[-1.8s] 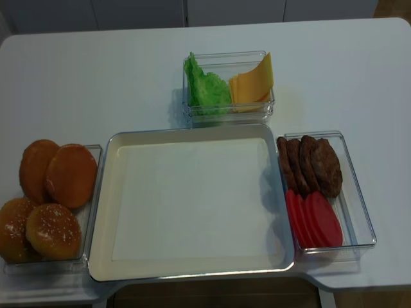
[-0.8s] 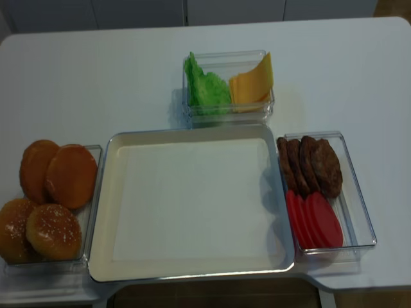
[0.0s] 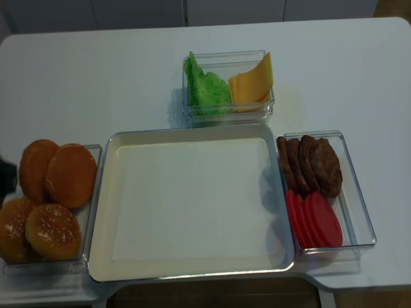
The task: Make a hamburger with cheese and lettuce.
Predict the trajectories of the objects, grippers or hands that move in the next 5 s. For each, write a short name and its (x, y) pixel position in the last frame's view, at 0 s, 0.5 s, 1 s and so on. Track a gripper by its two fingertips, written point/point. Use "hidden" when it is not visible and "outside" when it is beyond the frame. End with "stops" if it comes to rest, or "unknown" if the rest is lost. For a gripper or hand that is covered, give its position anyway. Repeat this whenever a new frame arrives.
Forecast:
plain bottom bun: (40, 172) (40, 172) (40, 172) (40, 172) (40, 172) (39, 171) (37, 165) (49, 153) (80, 144) (112, 134) (138, 152)
black robot gripper: (13, 187)/(14, 168) (23, 133)/(25, 111) (17, 157)/(6, 149) (34, 152)/(15, 146) (38, 159)/(19, 155) (38, 162)/(24, 160) (35, 156)/(25, 153) (48, 146)/(39, 143) (84, 139)/(74, 136) (120, 132)/(110, 130) (145, 150)/(135, 147)

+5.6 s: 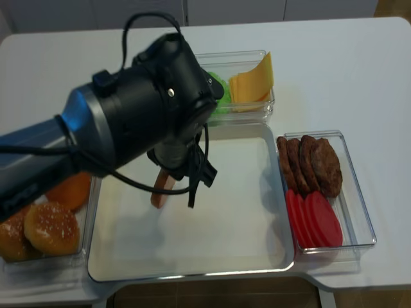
plain bottom bun: (166, 177) (164, 173) (164, 173) (166, 178) (166, 178) (166, 183) (171, 186) (174, 187) (177, 195) stops
black robot gripper: (173, 174)/(162, 169) (170, 170)/(159, 166) (170, 170)/(159, 166) (173, 174)/(162, 169) (173, 176)/(163, 170) (176, 181)/(165, 174) (180, 184)/(170, 177) (183, 185)/(171, 177) (198, 192)/(170, 176) (203, 192)/(170, 174) (186, 171)/(156, 156)

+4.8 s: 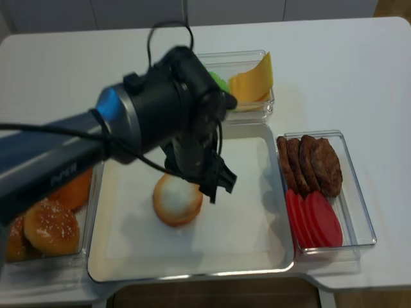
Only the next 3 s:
black robot gripper: (204, 191)/(170, 172) (157, 142)/(132, 133) (84, 104)/(58, 101) (57, 161)/(34, 160) (27, 282)/(8, 294) outside outside

